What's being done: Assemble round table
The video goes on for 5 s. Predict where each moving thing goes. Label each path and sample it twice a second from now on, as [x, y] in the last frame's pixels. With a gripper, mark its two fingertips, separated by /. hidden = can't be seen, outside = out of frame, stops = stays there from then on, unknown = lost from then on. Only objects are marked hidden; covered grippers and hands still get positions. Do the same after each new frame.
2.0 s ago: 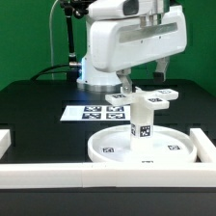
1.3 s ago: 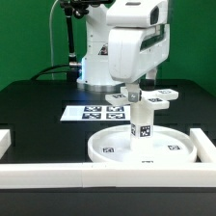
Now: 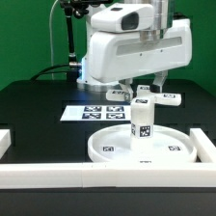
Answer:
gripper: [134, 101]/[153, 96] [132, 100]/[156, 98] [131, 99]/[156, 100] [135, 98]/[151, 101] [138, 97]/[148, 102] [144, 97]/[139, 102] [148, 97]/[135, 101] [153, 82]/[143, 89] [146, 85]/[150, 90] [141, 88]/[168, 89] [134, 90]/[170, 87]

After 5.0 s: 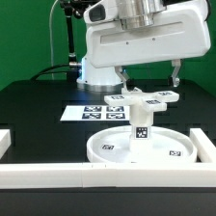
gripper: [134, 90]/[170, 87] [132, 91]/[170, 84] [134, 93]/[162, 85] [134, 96]/[152, 87] [134, 106]/[149, 95] [134, 107]/[148, 97] [133, 105]/[147, 99] [129, 104]/[153, 100] [131, 102]/[156, 101] [132, 101]/[155, 102] [127, 90]/[160, 92]

